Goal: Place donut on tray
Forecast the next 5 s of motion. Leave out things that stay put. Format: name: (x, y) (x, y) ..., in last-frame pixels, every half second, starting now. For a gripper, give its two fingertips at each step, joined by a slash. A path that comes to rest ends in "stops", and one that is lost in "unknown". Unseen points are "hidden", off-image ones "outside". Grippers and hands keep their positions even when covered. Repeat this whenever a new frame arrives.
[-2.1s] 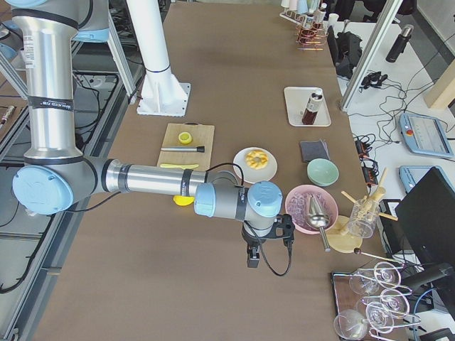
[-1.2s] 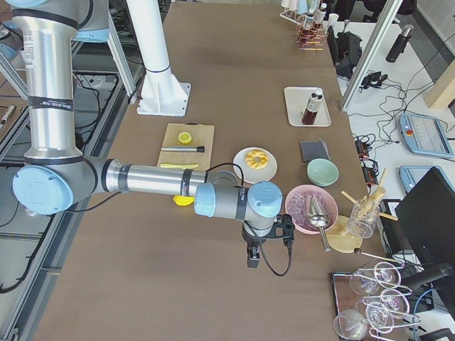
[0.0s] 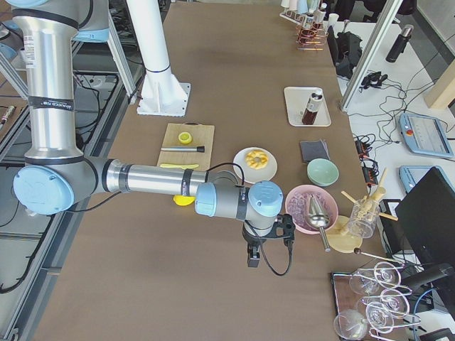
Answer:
white round plate: (255, 165) (255, 165) (255, 165) (255, 165) (255, 165) (255, 165) (256, 159) (257, 150) (257, 142) (258, 116) (256, 86)
robot's right gripper: (250, 235)/(251, 261) (251, 233)/(252, 259) (260, 225)/(264, 250) (260, 205)/(265, 228) (258, 181)/(258, 199) (252, 173)/(251, 190) (249, 175)/(247, 187) (248, 179)/(248, 182) (253, 163)/(253, 163) (261, 127)/(261, 127) (257, 94)/(257, 95)

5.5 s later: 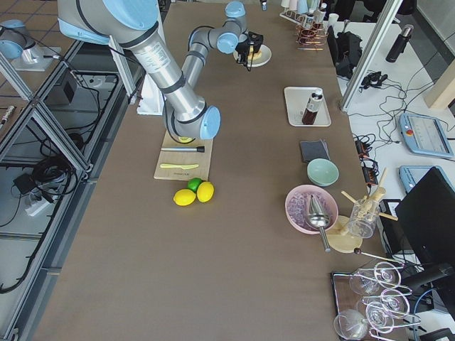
white round plate: (253, 55) (255, 44) (256, 41) (257, 40) (258, 39) (258, 40) (265, 46) (280, 58) (295, 70) (306, 84) (311, 95)
yellow donut: (253, 53) (255, 43) (256, 39) (257, 38) (257, 38) (257, 38) (264, 44) (278, 56) (293, 68) (303, 81) (308, 93)
robot's left gripper: (263, 8)/(264, 10) (258, 22)/(259, 24) (257, 27)/(257, 29) (256, 30)/(257, 31) (256, 31)/(256, 32) (256, 31)/(256, 31) (256, 32)/(256, 33) (269, 42)/(269, 42) (284, 59)/(285, 59) (291, 78)/(291, 78) (295, 90)/(296, 90)
robot's right gripper: (246, 66)/(246, 67) (246, 52)/(245, 53) (247, 49)/(246, 49) (248, 48)/(248, 49) (248, 48)/(248, 49) (248, 49)/(248, 49) (251, 47)/(249, 49) (260, 56)/(255, 68) (275, 94)/(275, 108) (279, 133)/(284, 149) (275, 156)/(281, 174)

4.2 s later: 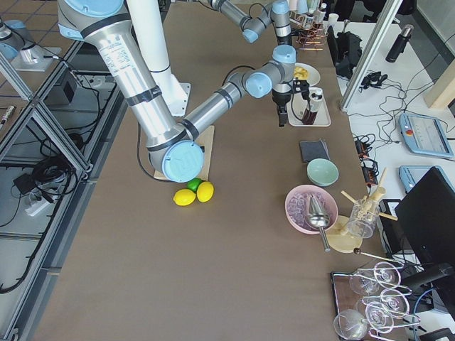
white round plate: (301, 75) (309, 90) (311, 97) (311, 99) stops
yellow donut: (299, 73) (306, 87) (308, 94) (307, 97) (307, 98) stops
robot's left gripper: (288, 68)/(288, 68) (293, 84)/(294, 84) (296, 91)/(296, 91) (292, 88)/(297, 90) (277, 65)/(285, 69) (272, 32)/(274, 37) (264, 9)/(263, 15) outside outside stops
robot's right gripper: (279, 111)/(281, 126) (278, 145)/(283, 162) (274, 161)/(281, 179) (275, 175)/(283, 195) (269, 203)/(276, 226) (259, 225)/(263, 251) (256, 232)/(258, 259) stops

